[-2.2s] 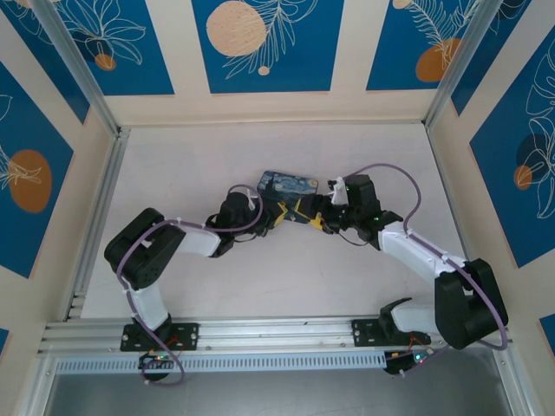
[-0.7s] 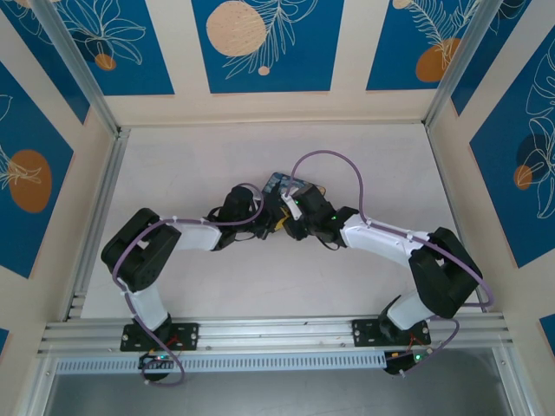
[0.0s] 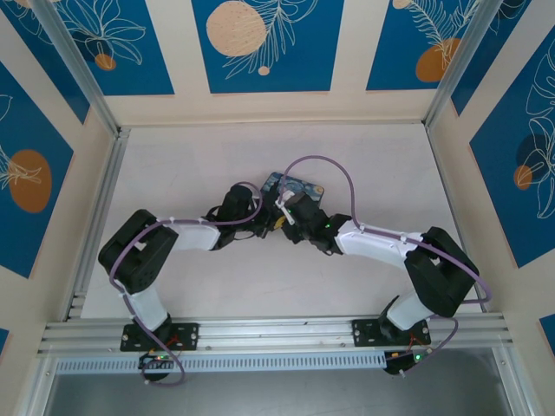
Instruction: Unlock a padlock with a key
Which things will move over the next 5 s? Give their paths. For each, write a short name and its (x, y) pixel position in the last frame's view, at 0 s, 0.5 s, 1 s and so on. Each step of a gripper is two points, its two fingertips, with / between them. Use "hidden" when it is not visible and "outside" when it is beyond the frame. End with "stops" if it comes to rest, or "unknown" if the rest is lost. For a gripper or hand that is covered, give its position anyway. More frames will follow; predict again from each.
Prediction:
blue Starry Night tin box: (291, 201) (290, 203) (290, 208) (288, 211) (285, 197) (281, 190) (277, 188) (276, 187) (275, 187) (285, 191) (288, 193)
small blue padlock: (284, 216) (283, 219) (278, 229) (277, 231) (282, 221) (283, 216) (282, 213) (281, 212) (282, 212) (293, 215) (295, 217)
robot's left gripper: (288, 211)/(288, 210) (287, 209)/(287, 208) (282, 224)/(282, 223) (264, 230)/(278, 218) (240, 228)/(260, 214) (239, 222)/(260, 207) (241, 223)/(262, 209) (240, 222)/(260, 207) (239, 222)/(260, 207) (239, 221)/(259, 206) (236, 212)/(257, 198)
robot's right gripper: (294, 217)/(299, 214) (290, 219)/(297, 215) (293, 228)/(312, 226) (286, 238)/(302, 243) (297, 195)/(310, 203) (293, 221)/(305, 225) (284, 216)/(295, 219) (285, 210)/(298, 213) (282, 212)/(289, 212) (295, 215)/(297, 215) (308, 219)/(321, 222)

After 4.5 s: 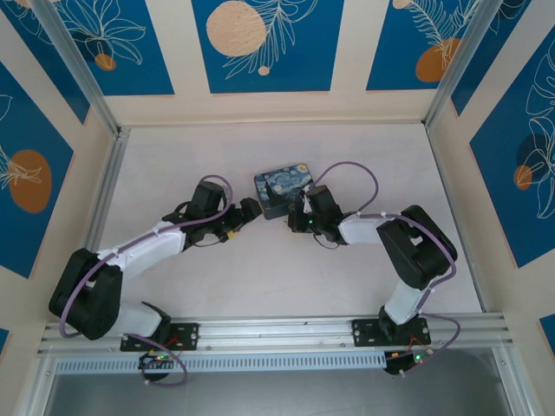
small silver keys on a ring: hidden hidden (298, 229) (298, 229) hidden hidden hidden hidden (298, 217) (301, 219) hidden
robot's left gripper: (239, 221)/(259, 206) (236, 212)/(257, 198) (247, 212)/(270, 201) (280, 232)/(299, 231) (283, 219)/(299, 220) (293, 209)/(304, 209) (295, 208)/(300, 208) (296, 208)/(298, 208) (298, 204)/(299, 204) (296, 210)/(297, 209) (300, 209)/(301, 208)
robot's right gripper: (295, 215)/(297, 216) (308, 219)/(321, 222) (310, 212)/(323, 216) (324, 174)/(334, 181) (321, 183)/(327, 187) (316, 180)/(321, 184) (315, 180)/(320, 183) (315, 179)/(320, 183) (323, 199)/(332, 204) (308, 218)/(323, 220) (305, 220)/(319, 218)

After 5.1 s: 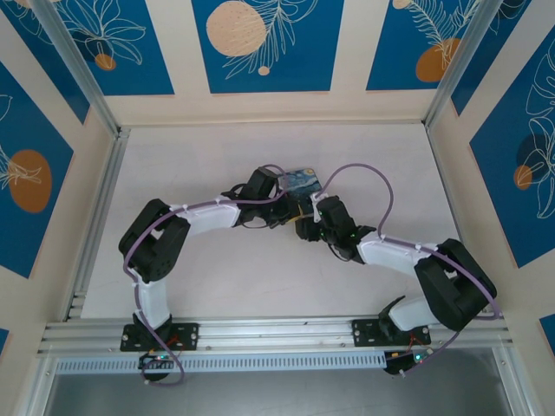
small blue padlock: (298, 213) (298, 213) (298, 213) (298, 213) (297, 213) (293, 224) (292, 229) (291, 227) (292, 226) (294, 224) (299, 223)
small silver keys on a ring: hidden hidden (304, 220) (304, 220) (304, 220) (297, 233) stops
robot's left gripper: (301, 209)/(301, 209) (300, 209)/(300, 208) (300, 208)/(300, 207) (301, 208)/(302, 207) (299, 211)/(300, 210) (294, 223)/(294, 223) (285, 228)/(297, 223) (271, 208)/(291, 201) (249, 194)/(272, 188) (245, 198)/(269, 195) (249, 198)/(273, 195)
robot's right gripper: (304, 218)/(318, 216) (304, 215)/(312, 213) (308, 214)/(308, 214) (307, 212)/(315, 212) (313, 210)/(323, 210) (307, 216)/(317, 218) (303, 220)/(313, 222) (303, 211)/(313, 213) (294, 227)/(304, 227) (296, 224)/(298, 224) (304, 221)/(305, 221)

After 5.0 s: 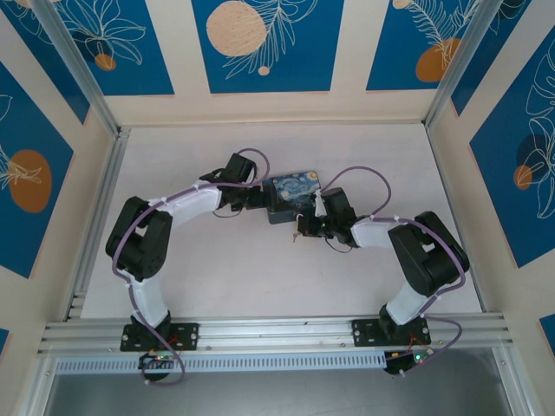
blue Starry Night tin box: (293, 197) (295, 197) (294, 197) (293, 197) (293, 197) (293, 196) (289, 194) (285, 192) (282, 197) stops
small blue padlock: (299, 223) (298, 223) (299, 223) (300, 223) (300, 222) (300, 221) (304, 210) (311, 197) (320, 213) (343, 245) (343, 245)
small silver keys on a ring: (296, 236) (296, 233) (295, 234) (295, 233) (295, 233) (294, 232) (298, 220) (306, 205) (314, 224) (334, 250) (335, 251)
robot's left gripper: (249, 198)/(273, 195) (251, 201)/(274, 197) (253, 204)/(275, 200) (253, 205)/(275, 201) (253, 205)/(275, 201) (261, 204)/(275, 201) (262, 204)/(275, 201) (262, 204)/(276, 201) (254, 209)/(275, 204) (240, 206)/(265, 200) (219, 201)/(248, 195)
robot's right gripper: (304, 221)/(305, 221) (307, 215)/(316, 219) (304, 222)/(313, 225) (301, 223)/(308, 225) (302, 223)/(303, 223) (305, 220)/(305, 221) (302, 218)/(303, 218) (314, 195)/(315, 196) (324, 213)/(325, 214) (342, 235)/(351, 245) (356, 229)/(375, 251)

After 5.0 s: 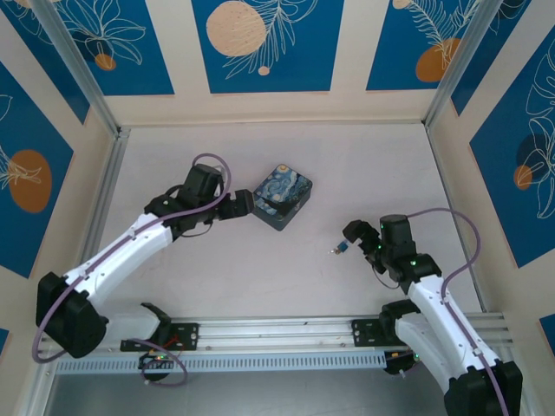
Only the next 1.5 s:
robot's left gripper: (218, 200)/(248, 195) (162, 196)/(198, 192) (142, 201)/(176, 197) (157, 202)/(187, 201)
robot's right gripper: (356, 228)/(376, 250) (377, 190)/(405, 208) (376, 195)/(405, 207) (364, 200)/(394, 205)

